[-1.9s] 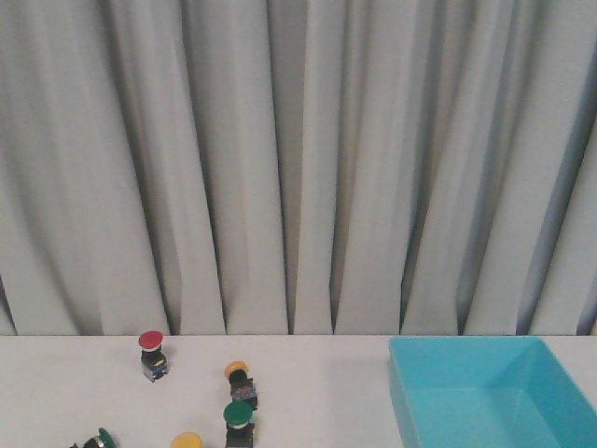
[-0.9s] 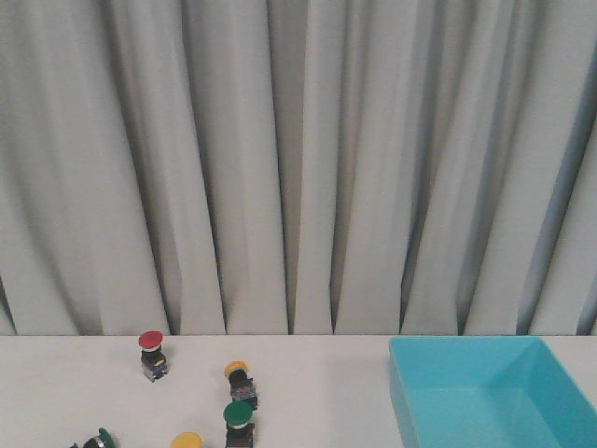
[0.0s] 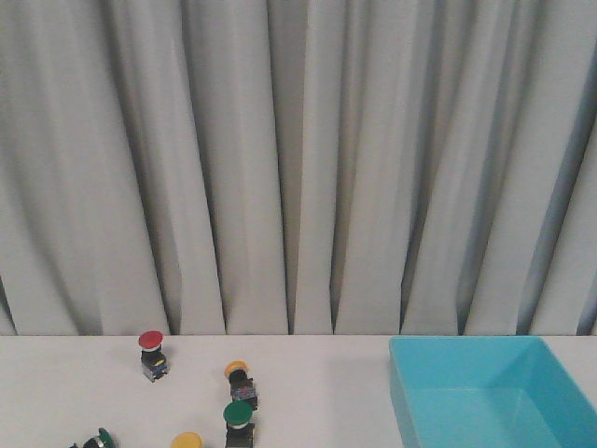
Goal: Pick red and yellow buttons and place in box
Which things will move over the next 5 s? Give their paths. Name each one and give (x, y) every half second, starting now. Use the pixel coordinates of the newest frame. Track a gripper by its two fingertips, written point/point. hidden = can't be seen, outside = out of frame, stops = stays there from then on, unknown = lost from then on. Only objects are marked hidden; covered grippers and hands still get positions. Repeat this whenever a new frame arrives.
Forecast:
red mushroom push button: hidden hidden hidden hidden hidden hidden hidden hidden hidden (205, 266) (271, 262)
robot's left gripper: outside outside outside outside/(43, 272) (44, 395)/(89, 402) outside outside outside outside (124, 333)/(146, 337) (250, 226)/(268, 221)
robot's right gripper: outside outside (547, 353)/outside (552, 306)/outside (551, 305)/outside (552, 324)/outside (552, 330)/outside (552, 333)/outside (552, 325)/outside (476, 327)/(529, 285) (382, 340)/(424, 284)

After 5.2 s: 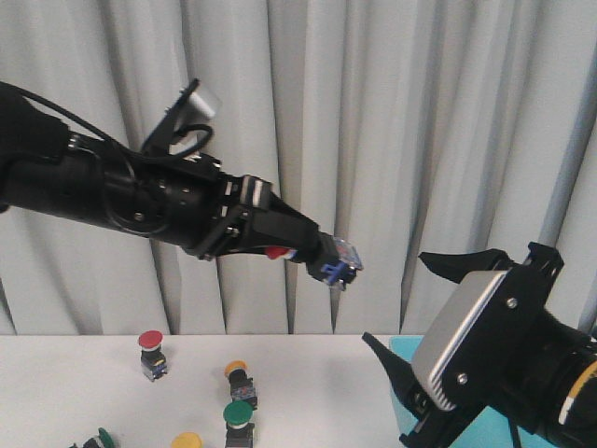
red mushroom push button: (317, 259) (375, 305) (379, 308) (384, 311) (388, 308) (504, 223) (545, 267) (524, 372) (515, 430) hidden hidden
robot's left gripper: (290, 239)/(309, 235) (353, 287)/(377, 285) (361, 302)/(386, 298) (365, 297)/(389, 294) (374, 265)/(416, 275) (208, 159)/(226, 175) (116, 192)/(116, 192) (113, 196)/(113, 196) (112, 198)/(112, 198) (112, 198)/(112, 198) (122, 164)/(122, 164)
robot's right gripper: (378, 331)/(421, 273) (378, 338)/(412, 275) (386, 333)/(406, 294) (387, 331)/(403, 297) (388, 329)/(404, 302) (470, 259)/(496, 243) (515, 303)/(538, 300) (510, 418)/(531, 418) outside outside/(544, 445) (465, 261)/(500, 243)

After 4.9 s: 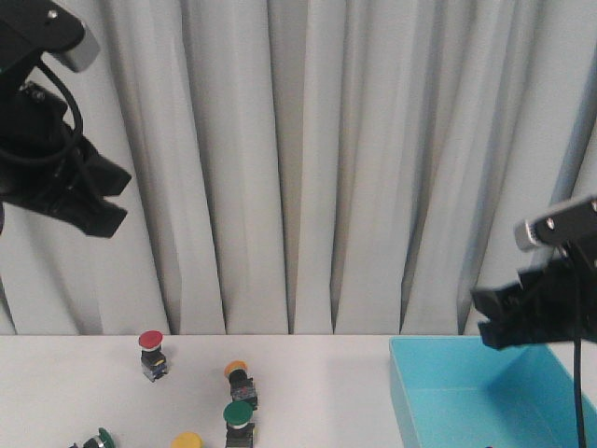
yellow mushroom push button: (187, 445) (187, 445) (187, 445) (187, 445) hidden hidden (187, 445) hidden hidden (237, 307) (282, 213)
robot's left gripper: (118, 181)/(118, 181) (128, 172)/(146, 183) (142, 263)/(184, 287) (150, 403)/(184, 430) (160, 429)/outside (172, 432)/outside (174, 438)/outside (177, 440)/outside (181, 446)/outside (206, 341)/(225, 352) (252, 186)/(274, 190)
robot's right gripper: (480, 300)/(516, 285) (538, 168)/(565, 156) (536, 174)/(562, 163) (522, 193)/(548, 180) (518, 199)/(543, 185) (516, 203)/(540, 190) (515, 204)/(540, 191) (514, 206)/(538, 193) (512, 209)/(537, 195) (526, 206)/(552, 187) (426, 274)/(470, 222)

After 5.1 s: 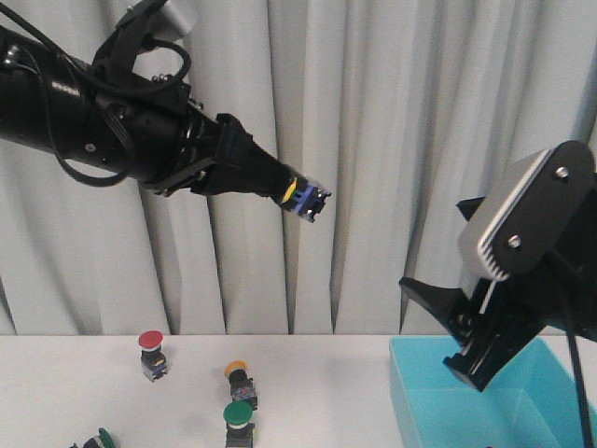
yellow mushroom push button: (292, 191) (315, 182) (361, 200) (396, 219) (402, 224) (395, 230) (383, 240) (471, 145) (525, 238) (490, 385) (469, 441)
robot's left gripper: (258, 178)/(280, 180) (283, 166)/(304, 161) (329, 185)/(353, 182) (368, 214)/(395, 212) (369, 215)/(396, 214) (370, 211)/(397, 220) (358, 195)/(407, 213) (92, 53)/(106, 63) outside (47, 176)/(47, 176) (40, 172)/(40, 172)
robot's right gripper: (415, 278)/(457, 222) (367, 276)/(403, 205) (369, 246)/(407, 174) (371, 239)/(406, 173) (379, 238)/(396, 205) (380, 246)/(395, 213) (380, 263)/(394, 230) (437, 181)/(462, 153) (521, 261)/(545, 257) (480, 446)/(500, 445) outside

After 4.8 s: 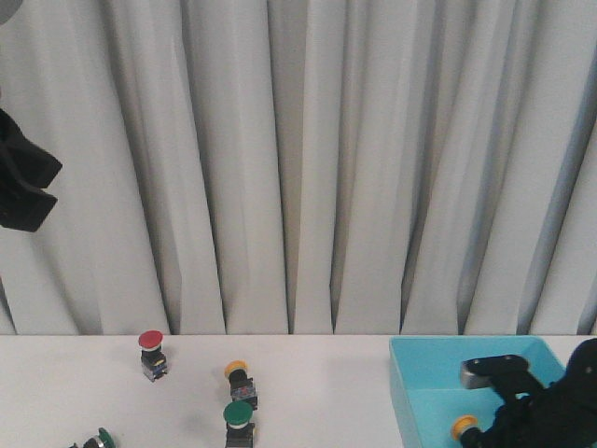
yellow mushroom push button: (472, 437) (465, 446) hidden hidden hidden hidden hidden hidden hidden hidden hidden
robot's left gripper: (40, 172)/(40, 172) (40, 172)/(40, 172) (40, 172)/(40, 172) (52, 142)/(52, 142) (59, 124)/(59, 124) (59, 124)/(59, 124) outside outside outside outside outside
robot's right gripper: outside outside outside (491, 253)/(527, 246) (595, 137)/(595, 137) stops

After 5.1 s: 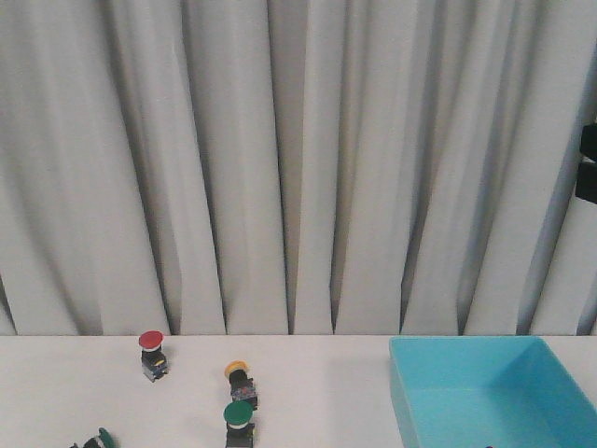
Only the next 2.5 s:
robot's right gripper: (593, 141)/(593, 141) (593, 141)/(593, 141) (593, 141)/(593, 141) outside outside outside

